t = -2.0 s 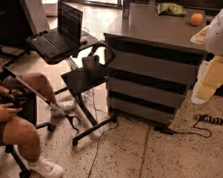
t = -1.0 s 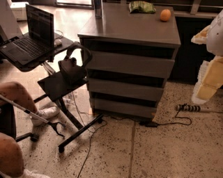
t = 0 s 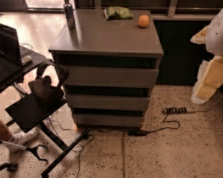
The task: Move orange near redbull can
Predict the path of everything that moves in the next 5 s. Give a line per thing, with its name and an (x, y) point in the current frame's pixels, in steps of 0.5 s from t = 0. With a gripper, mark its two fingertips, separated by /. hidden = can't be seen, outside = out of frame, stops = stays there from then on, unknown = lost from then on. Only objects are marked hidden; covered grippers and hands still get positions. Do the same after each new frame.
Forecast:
orange: (144, 21) (161, 27) (179, 33) (184, 37) (163, 38) (167, 46) (150, 49) (159, 50) (164, 57) stops
robot gripper: (197, 102)/(192, 41) (197, 102)/(192, 41) (197, 102)/(192, 41) (197, 102)/(192, 41) (197, 102)/(192, 41) (197, 102)/(191, 41) (197, 102)/(192, 41) (197, 101)/(191, 40) (197, 97)/(193, 37) (197, 95)/(195, 37) (194, 87)/(196, 36)

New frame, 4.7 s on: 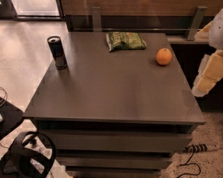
robot gripper: (197, 95)/(195, 37) (192, 83)/(197, 36) (188, 75)/(199, 36) (184, 70)/(200, 37) (179, 69)/(196, 41) (174, 69)/(191, 43) (169, 68)/(185, 45) (164, 68)/(181, 47) (161, 67)/(177, 46) (157, 68)/(172, 47) (154, 67)/(167, 49)

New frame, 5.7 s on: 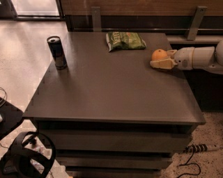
orange: (160, 57) (159, 57) (159, 57) (153, 53) (146, 48) (132, 50) (120, 50) (108, 49) (97, 48) (90, 53) (83, 57)
robot gripper: (152, 64)/(160, 52) (151, 64)/(159, 53) (151, 63)/(159, 53) (146, 59)/(153, 49) (138, 55)/(146, 44) (124, 57)/(131, 46) (111, 58)/(119, 46) (100, 57)/(108, 45) (89, 57)/(97, 44) (82, 61)/(90, 48) (76, 65)/(84, 52)

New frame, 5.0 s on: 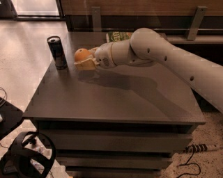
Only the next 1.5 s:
orange: (83, 57) (76, 61) (72, 64) (69, 67)
robot gripper: (76, 65)/(84, 52) (68, 69)/(76, 57) (64, 72)/(72, 60) (62, 74)/(70, 62)

